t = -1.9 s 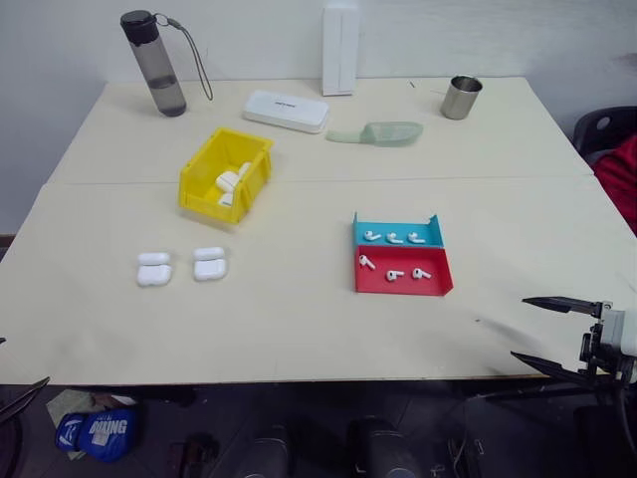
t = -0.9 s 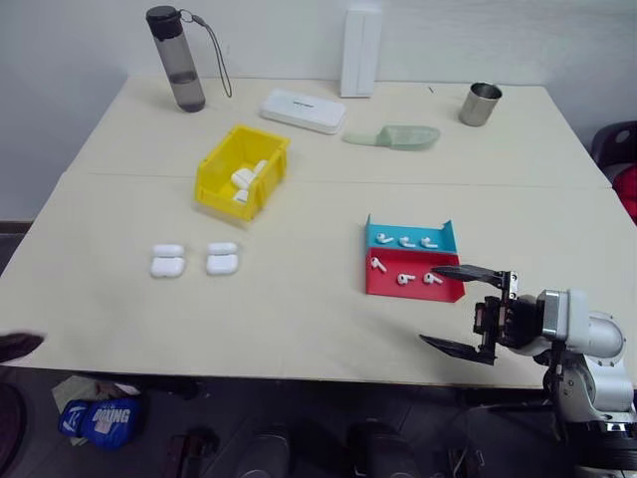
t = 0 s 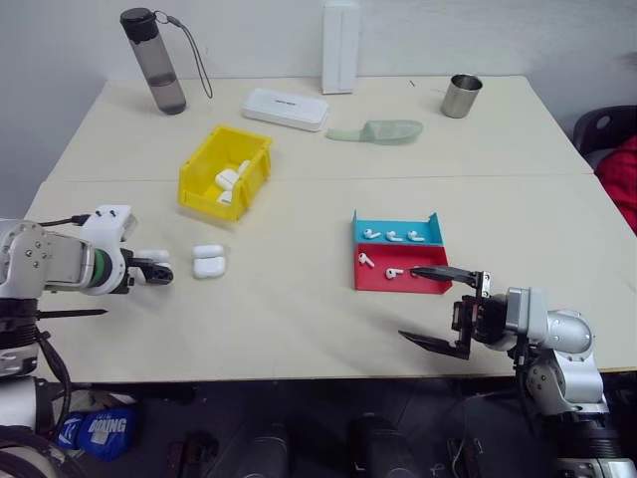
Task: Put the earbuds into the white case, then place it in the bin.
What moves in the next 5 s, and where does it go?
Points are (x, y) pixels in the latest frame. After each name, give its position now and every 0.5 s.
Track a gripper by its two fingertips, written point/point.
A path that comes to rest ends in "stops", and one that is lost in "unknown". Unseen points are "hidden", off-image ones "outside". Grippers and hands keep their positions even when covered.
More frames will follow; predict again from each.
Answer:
white earbud case: (152, 267) (152, 267) (152, 267) (155, 266) (188, 259) (262, 299) (291, 319) (294, 331) (297, 344) (298, 350) (299, 349)
white earbud: (420, 273) (420, 272) (419, 271) (418, 271) (421, 272) (424, 273) (426, 273) (429, 275) stops
white earbud: (415, 237) (415, 236) (414, 236) (413, 236) (417, 236) (420, 238) (421, 239) (425, 240) stops
left gripper: (159, 262)/(172, 277) (162, 259)/(173, 274) (160, 261)/(171, 275) (160, 264)/(172, 279) (186, 257)/(207, 286) (259, 285)/(282, 329) (287, 297)/(312, 350) (291, 308)/(313, 363) (295, 319)/(313, 377) (296, 324)/(314, 383) (297, 323)/(315, 382)
right gripper: (409, 270)/(398, 332) (410, 267)/(401, 330) (409, 260)/(398, 321) (409, 250)/(397, 312) (435, 257)/(422, 315) (497, 300)/(480, 350) (505, 295)/(488, 333) (473, 280)/(459, 312) (440, 265)/(431, 291) (436, 263)/(429, 285) (434, 265)/(427, 283)

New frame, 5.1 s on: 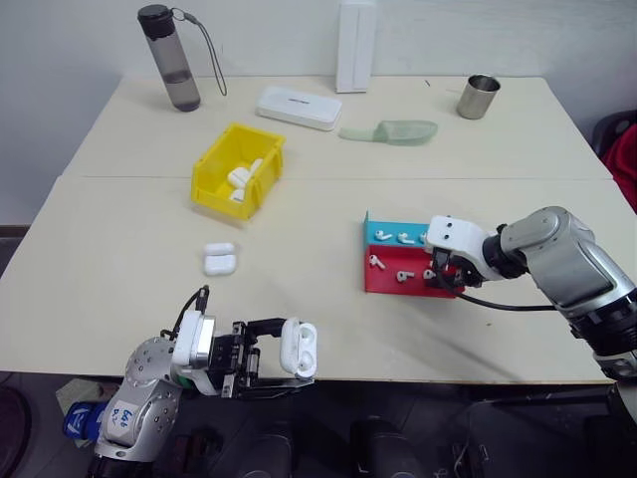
white earbud case: (299, 349) (299, 345) (303, 307) (308, 270) (311, 268) (313, 271) (314, 273) (312, 271) (315, 273) (320, 273) (325, 273)
white earbud: (432, 275) (429, 274) (384, 258) (338, 242) (326, 250) (322, 252) (320, 252) (322, 254) (322, 254) (327, 257) (332, 260)
left gripper: (297, 323)/(315, 381) (297, 320)/(316, 376) (300, 287)/(321, 340) (304, 255)/(327, 303) (307, 254)/(332, 301) (309, 256)/(335, 305) (310, 258)/(334, 308) (308, 256)/(333, 306) (311, 258)/(337, 308) (316, 257)/(342, 308) (320, 256)/(347, 309)
right gripper: (433, 266)/(426, 283) (430, 269)/(426, 278) (380, 249)/(377, 266) (329, 230)/(328, 254) (319, 237)/(317, 261) (315, 239)/(313, 262) (314, 239)/(313, 262) (316, 241)/(315, 264) (316, 240)/(316, 267) (329, 241)/(332, 287) (343, 241)/(349, 308)

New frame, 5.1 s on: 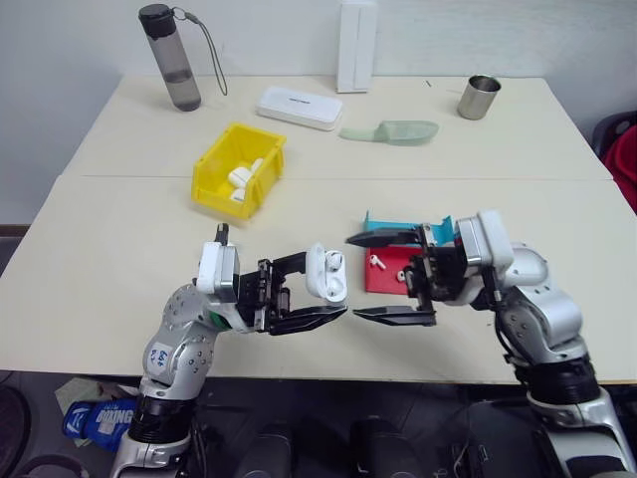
white earbud case: (326, 273) (283, 292) (283, 298) (297, 301) (298, 297) (299, 293) (301, 290) (296, 294) (293, 298) (296, 287) (301, 277)
white earbud: (333, 261) (289, 280) (289, 286) (303, 288) (304, 284) (305, 281) (306, 278) (301, 282) (298, 285) (301, 274) (306, 264)
white earbud: hidden (429, 239) (417, 236) (425, 237) (419, 235) (413, 233) (407, 232) (406, 232) (405, 231) (401, 218) (393, 211)
left gripper: (321, 256)/(348, 309) (279, 278)/(305, 322) (279, 282)/(305, 328) (293, 283)/(317, 332) (293, 280)/(320, 327) (294, 278)/(322, 323) (295, 276)/(323, 320) (291, 279)/(319, 324) (288, 282)/(316, 327) (292, 272)/(319, 316) (296, 263)/(323, 305)
right gripper: (345, 241)/(352, 312) (492, 247)/(476, 292) (479, 201)/(461, 240) (426, 198)/(419, 235) (422, 205)/(417, 236) (417, 211)/(415, 238) (413, 216)/(413, 239) (408, 221)/(407, 237) (404, 224)/(401, 235) (398, 211)/(396, 225) (388, 204)/(387, 220)

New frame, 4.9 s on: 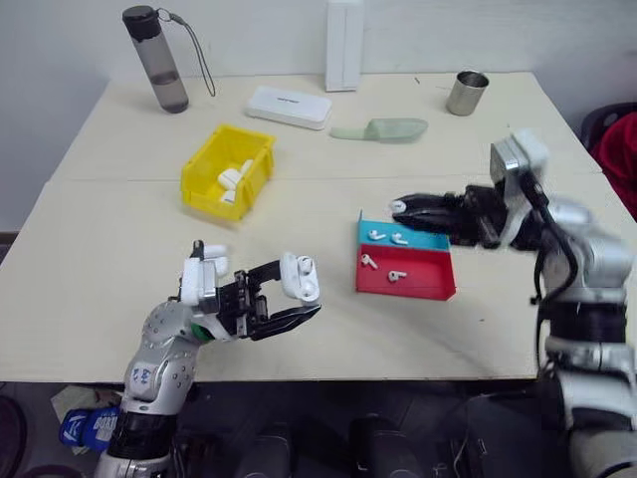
white earbud case: (300, 278) (309, 271) (318, 265) (324, 261) (325, 263) (323, 269) (320, 286) (338, 299) (331, 288) (230, 142) (216, 169)
white earbud: (305, 265) (313, 258) (322, 252) (328, 248) (330, 250) (328, 257) (325, 275) hidden hidden hidden hidden
white earbud: (398, 207) (371, 226) (345, 245) (329, 257) (333, 263) (330, 272) (327, 295) hidden hidden hidden hidden
left gripper: (295, 264)/(321, 307) (304, 258)/(330, 300) (313, 252)/(338, 294) (319, 248)/(344, 290) (321, 250)/(344, 292) (320, 255)/(339, 297) (320, 268)/(329, 312) (339, 280)/(343, 322) (330, 270)/(337, 312) (219, 139)/(248, 159) (204, 154)/(235, 166)
right gripper: (393, 200)/(392, 216) (368, 219)/(365, 235) (343, 237)/(339, 254) (330, 248)/(324, 265) (333, 253)/(328, 271) (349, 257)/(345, 281) (392, 268)/(391, 307) (323, 290)/(322, 295) (382, 288)/(381, 293) (476, 226)/(434, 274) (462, 222)/(418, 267)

